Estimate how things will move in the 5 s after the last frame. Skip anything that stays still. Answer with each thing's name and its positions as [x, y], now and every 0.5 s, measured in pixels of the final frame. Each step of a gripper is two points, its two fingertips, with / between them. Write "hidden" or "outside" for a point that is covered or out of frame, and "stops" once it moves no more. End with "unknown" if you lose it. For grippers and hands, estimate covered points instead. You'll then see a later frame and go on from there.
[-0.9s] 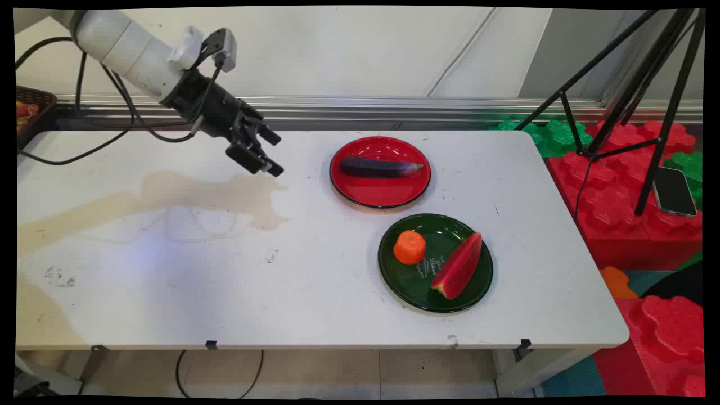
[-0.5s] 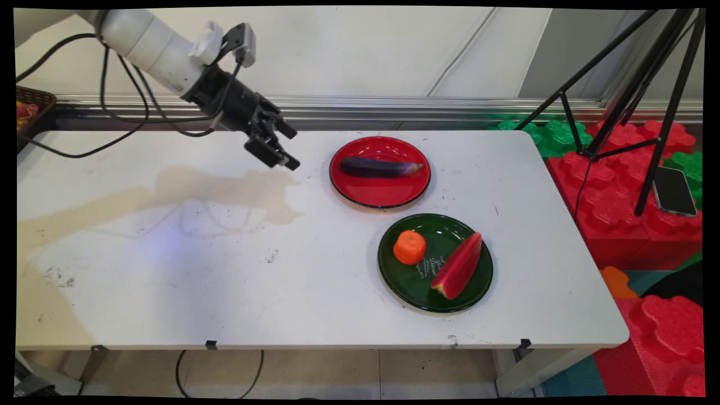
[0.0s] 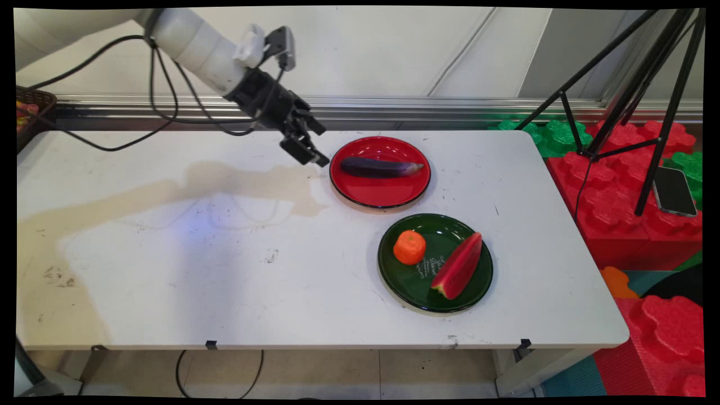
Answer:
purple eggplant: [379, 168] [379, 168] [379, 168] [379, 168] [379, 168] [379, 166] [378, 164] [379, 156] [374, 144] [355, 139] [331, 140]
black robot gripper: [326, 163]/[323, 132] [340, 166]/[341, 136] [354, 169]/[359, 141] [359, 172]/[365, 147] [360, 175]/[367, 151] [361, 173]/[366, 154] [362, 170]/[364, 158] [363, 162]/[366, 149] [357, 151]/[360, 139] [338, 147]/[340, 134] [314, 147]/[316, 135]

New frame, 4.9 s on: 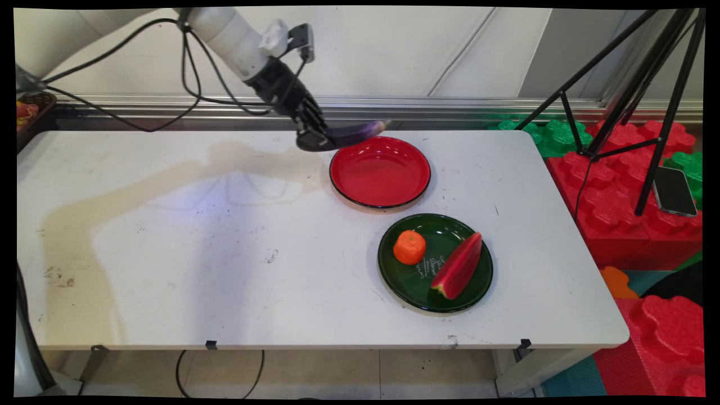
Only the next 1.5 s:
purple eggplant: [340, 136] [308, 150] [280, 164] [266, 177]
black robot gripper: [322, 144]/[324, 132] [291, 157]/[294, 145] [264, 171]/[267, 158] [251, 183]/[254, 171]

